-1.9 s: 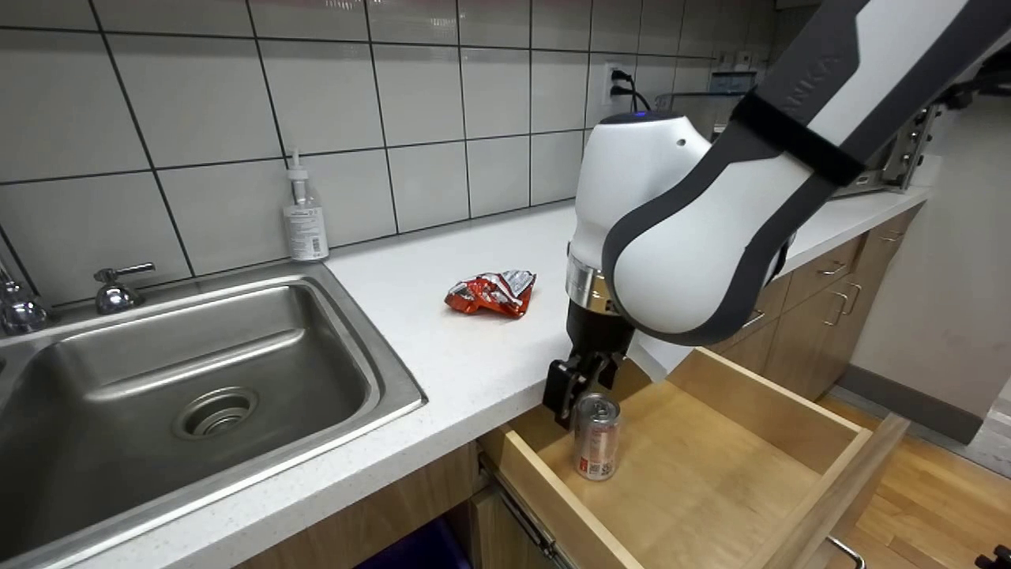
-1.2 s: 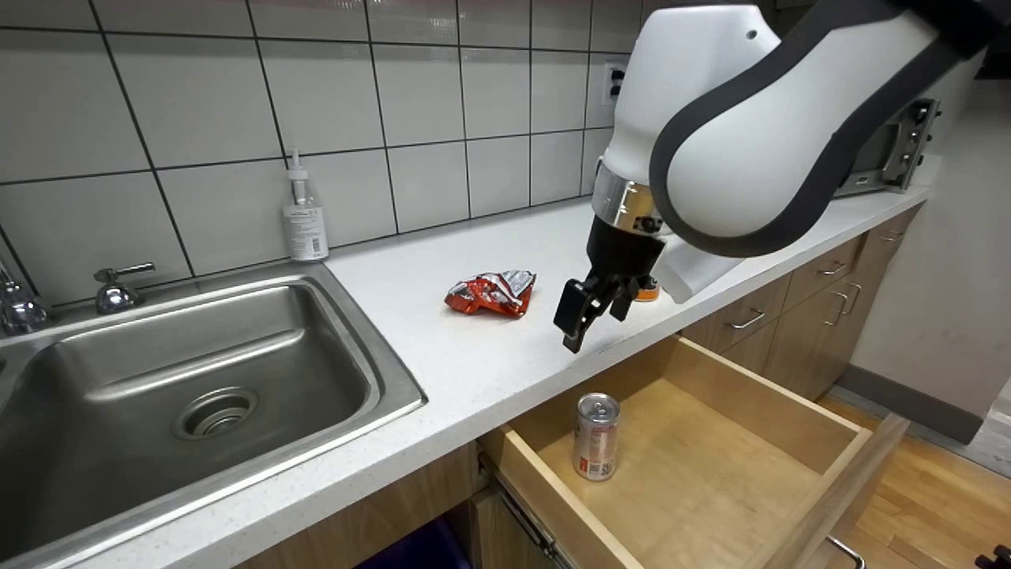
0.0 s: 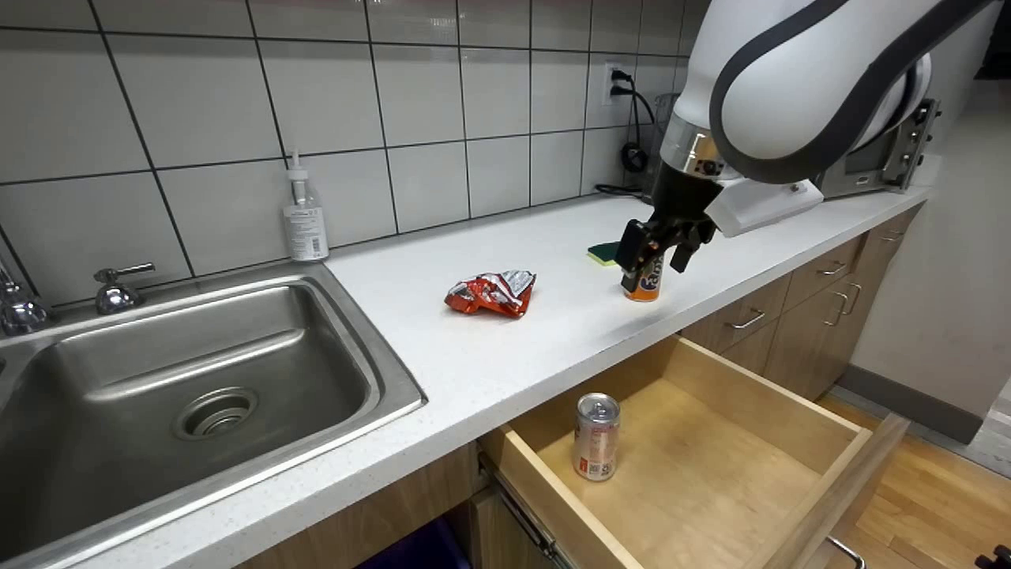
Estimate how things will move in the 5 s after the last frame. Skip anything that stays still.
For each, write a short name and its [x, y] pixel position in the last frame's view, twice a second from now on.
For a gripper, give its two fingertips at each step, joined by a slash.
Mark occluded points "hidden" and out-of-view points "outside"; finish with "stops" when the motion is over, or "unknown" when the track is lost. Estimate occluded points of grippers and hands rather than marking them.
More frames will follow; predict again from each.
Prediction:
gripper: [673, 268]/[631, 289] [690, 252]/[646, 268] [704, 242]/[660, 256] [703, 231]/[660, 243] [691, 228]/[652, 241] [675, 226]/[640, 240] [665, 240]/[633, 255] [654, 252]/[624, 267] [650, 259]/[629, 270] [650, 259]/[630, 270] [641, 259]/[621, 270]

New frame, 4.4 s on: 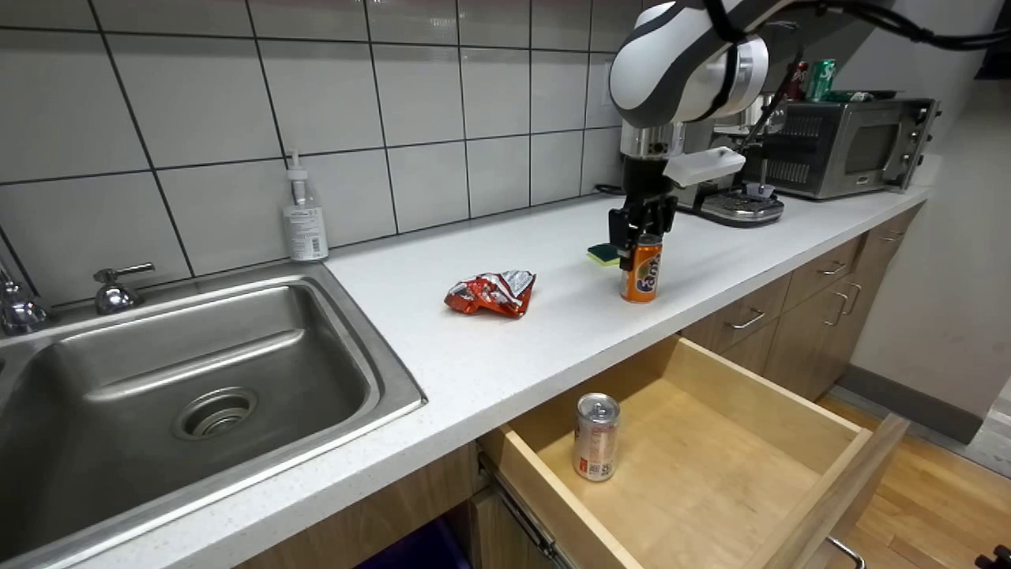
orange soda can: [641, 269] [634, 274] [627, 278] [621, 283] [636, 293] [665, 309] [686, 329] [703, 352] [713, 373] [706, 397] [702, 420]
gripper: [650, 259]/[630, 270] [643, 259]/[623, 270] [633, 263]/[613, 275] [628, 270]/[607, 283] [639, 271]/[615, 285] [671, 288]/[645, 303] [699, 320]/[670, 336] [722, 337]/[694, 355] [720, 356]/[694, 375] [715, 381]/[690, 401] [707, 401]/[682, 421]

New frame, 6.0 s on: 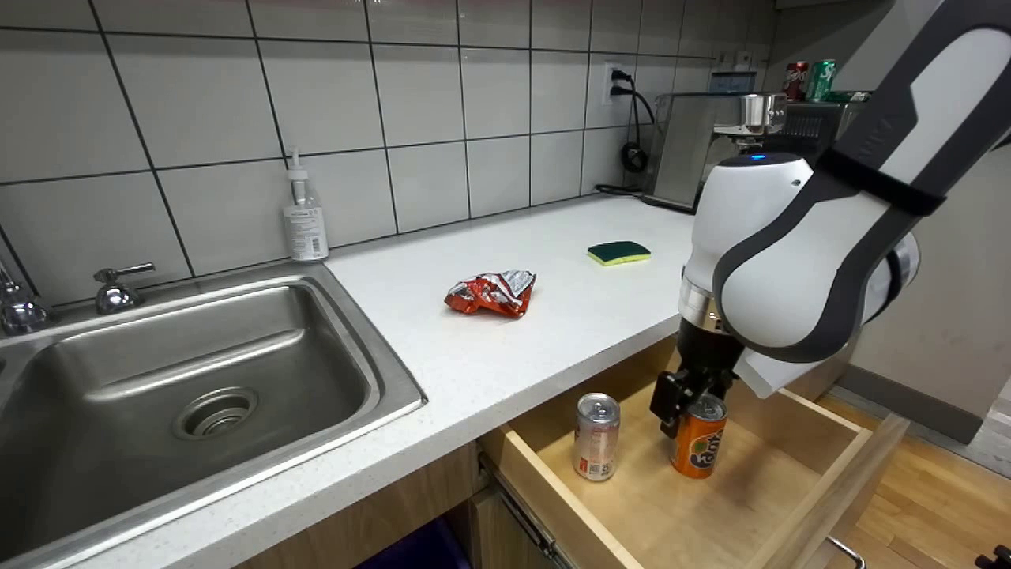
gripper: [710, 405]/[671, 434] [708, 392]/[669, 421] [730, 387]/[698, 426] [762, 399]/[731, 442] [794, 427]/[756, 470] [818, 444]/[777, 488] [879, 477]/[844, 530] [927, 497]/[896, 556] [919, 498]/[888, 555] [898, 501]/[868, 556] [874, 499]/[844, 553]

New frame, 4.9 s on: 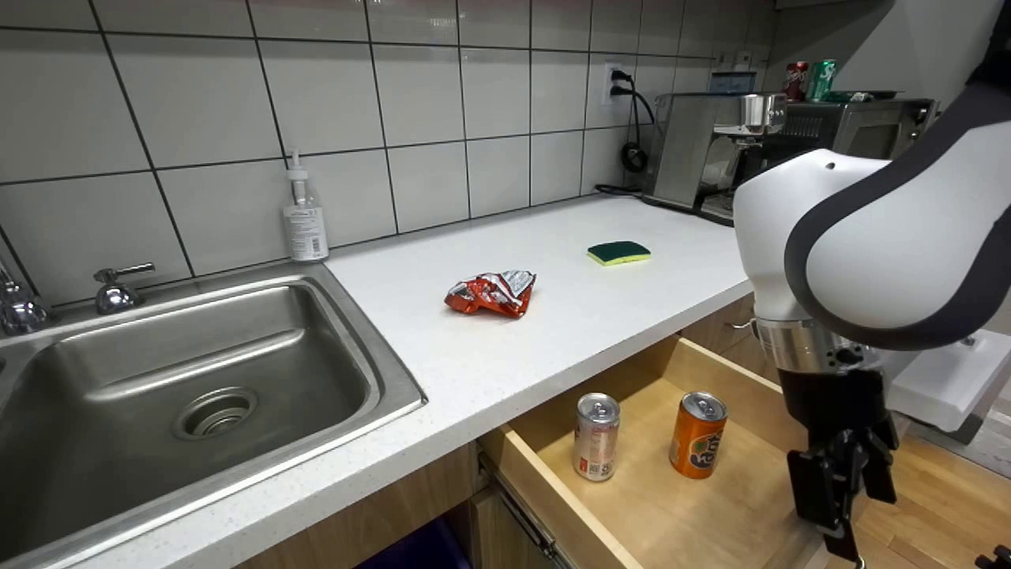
orange soda can: [698, 435] [683, 424] [667, 414] [650, 402] [639, 394] [625, 384] [617, 379] [616, 377] [611, 373] [602, 370] hidden
silver soda can: [596, 436] [584, 426] [572, 416] [563, 407] [561, 406] [560, 407] stops
wooden drawer: [687, 462] [672, 453] [657, 444] [639, 434] [627, 427] [612, 419] [599, 411] [590, 406] [579, 400] [566, 391] [558, 387]
gripper: [877, 500]/[846, 553] [848, 486]/[816, 536] [821, 473]/[789, 521] [793, 457]/[759, 500] [778, 449]/[743, 488] [760, 432]/[724, 467] [740, 421]/[704, 454] [724, 411]/[689, 443] [708, 402]/[672, 433] [681, 387]/[646, 415] [673, 383]/[637, 410]

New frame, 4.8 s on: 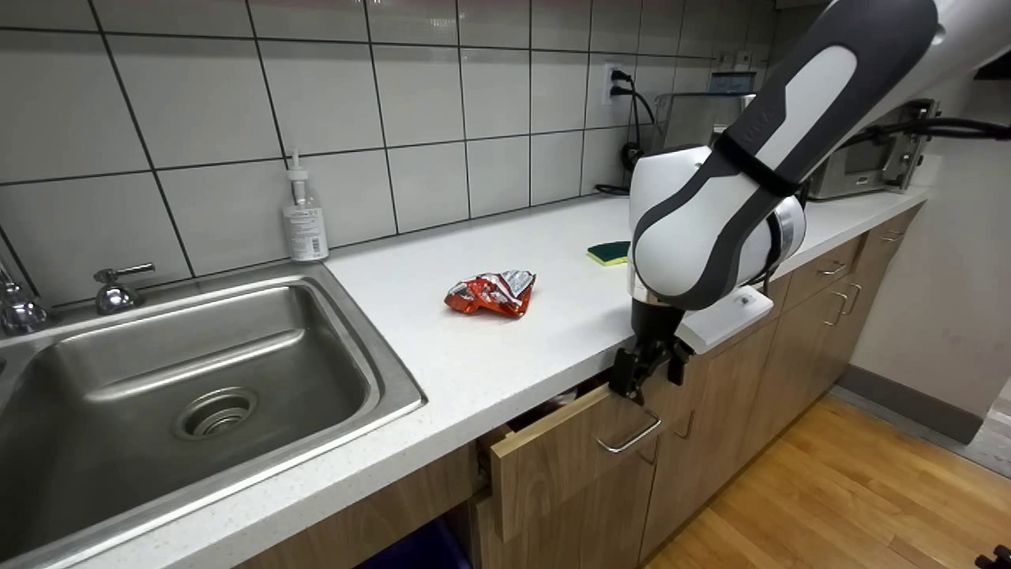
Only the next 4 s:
gripper: [672, 382]/[637, 410] [673, 383]/[637, 411] [671, 384]/[637, 411] [664, 382]/[629, 411] [658, 365]/[623, 395] [671, 339]/[634, 369] [683, 327]/[643, 354] [692, 318]/[650, 342] [696, 317]/[653, 341]

